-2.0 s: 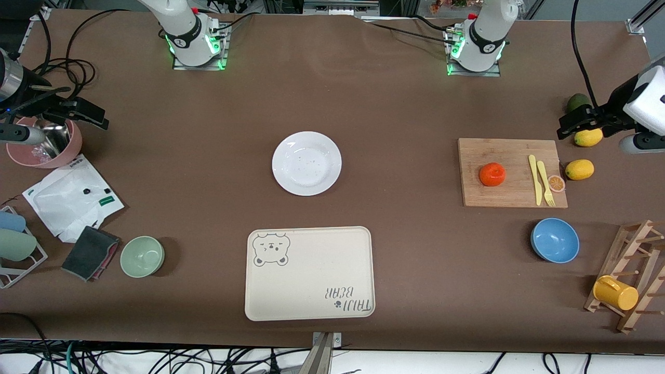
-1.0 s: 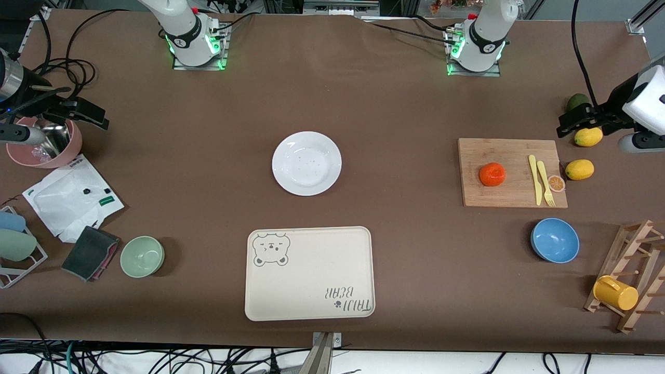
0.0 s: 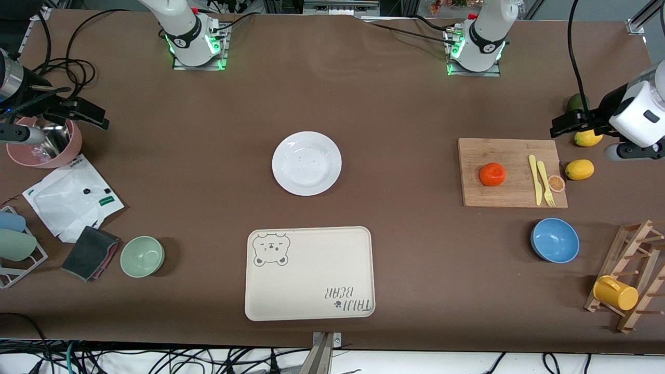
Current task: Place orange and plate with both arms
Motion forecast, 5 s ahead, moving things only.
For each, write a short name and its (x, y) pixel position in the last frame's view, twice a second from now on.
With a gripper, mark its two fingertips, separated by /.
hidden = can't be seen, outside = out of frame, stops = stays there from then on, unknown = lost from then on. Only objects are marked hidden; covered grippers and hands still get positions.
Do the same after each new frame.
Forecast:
orange fruit: (492, 175) (492, 175) (492, 175) (492, 175) (492, 175) (492, 175) (492, 175) (492, 175) (483, 178) (431, 174) (361, 166)
robot's left gripper: (553, 133)/(593, 131) (538, 142)/(576, 141) (510, 159)/(543, 158) (493, 169)/(522, 168) (483, 180)/(511, 179) (479, 179)/(506, 179) (480, 176)/(507, 177) (480, 176)/(502, 176) (471, 179)/(494, 179) (422, 177)/(445, 174) (351, 171)/(371, 159)

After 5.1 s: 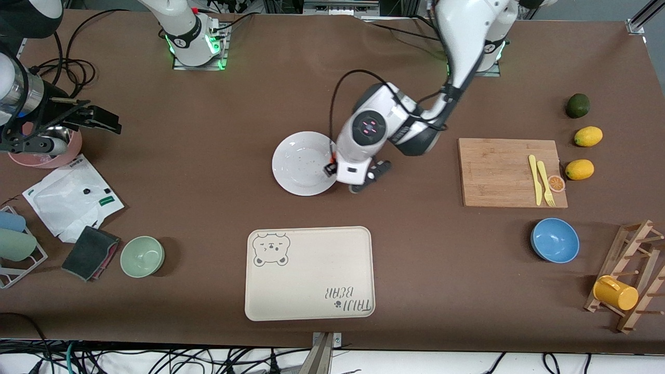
orange fruit: (343, 163) (312, 166) (310, 169) (310, 169) (310, 169) (310, 169) (310, 169) (310, 169) (310, 169) (314, 175) (319, 182)
robot's left gripper: (332, 169)/(351, 156) (302, 170)/(317, 156) (301, 176)/(318, 161) (322, 172)/(344, 155) (385, 170)/(414, 158) (460, 163)/(496, 158) (516, 130)/(555, 133) (539, 140)/(579, 149) (549, 135)/(590, 138) (551, 137)/(591, 139) (552, 140)/(593, 142)
robot's right gripper: (80, 128)/(118, 130) (89, 131)/(126, 134) (124, 139)/(155, 138) (171, 164)/(194, 159) (211, 156)/(231, 150) (247, 152)/(266, 149) (257, 153)/(274, 154) (267, 159)/(283, 160) (270, 161)/(284, 161) (280, 165)/(283, 165) (284, 168)/(286, 168)

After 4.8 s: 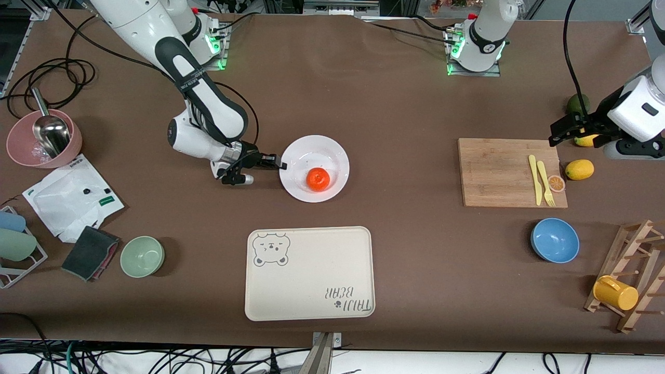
orange fruit: (318, 180) (319, 185) (318, 195) (315, 203) (312, 211) (301, 228) (292, 257) (291, 273) (296, 273) stops
white plate: (314, 168) (316, 173) (315, 183) (312, 190) (309, 198) (298, 213) (291, 243) (290, 258) (295, 260) stops
robot's right gripper: (283, 167)/(285, 167) (285, 171)/(286, 171) (284, 178)/(285, 178) (281, 186)/(282, 185) (280, 188)/(281, 188) (265, 204)/(265, 204) (256, 233)/(257, 234) (258, 247)/(259, 247) (265, 248)/(266, 249) stops

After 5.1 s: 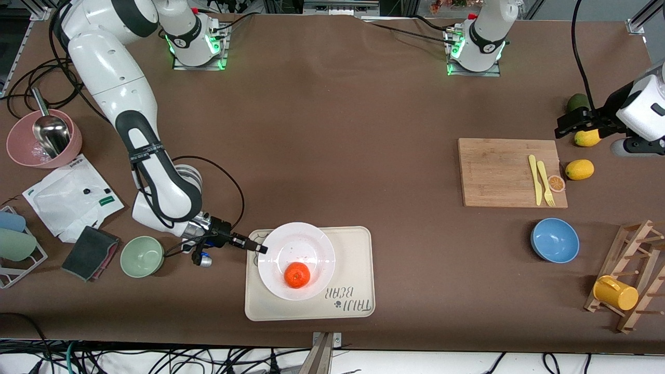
orange fruit: (297, 275) (293, 280) (292, 281) (288, 281) stops
white plate: (296, 261) (293, 267) (292, 267) (288, 268) stops
robot's right gripper: (266, 250)/(267, 250) (263, 256)/(264, 256) (262, 255)/(266, 256) (252, 255)/(264, 257) (247, 260)/(258, 261) (233, 259)/(251, 253) (182, 241)/(205, 230) (146, 206)/(175, 198) (131, 178)/(165, 174) (98, 146)/(134, 151) (66, 125)/(104, 127)

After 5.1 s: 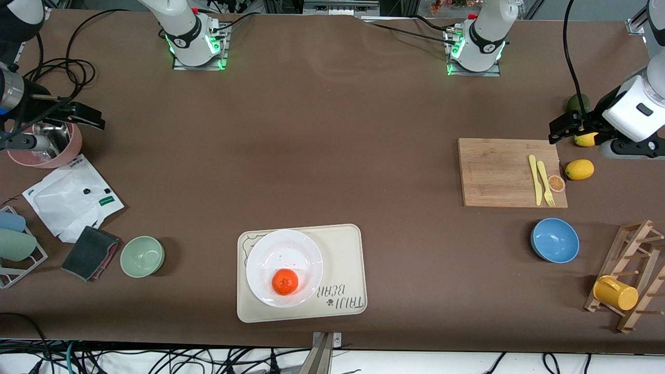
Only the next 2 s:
robot's right gripper: (63, 124)/(102, 126) (55, 122)/(95, 124) (54, 126)/(94, 128) stops

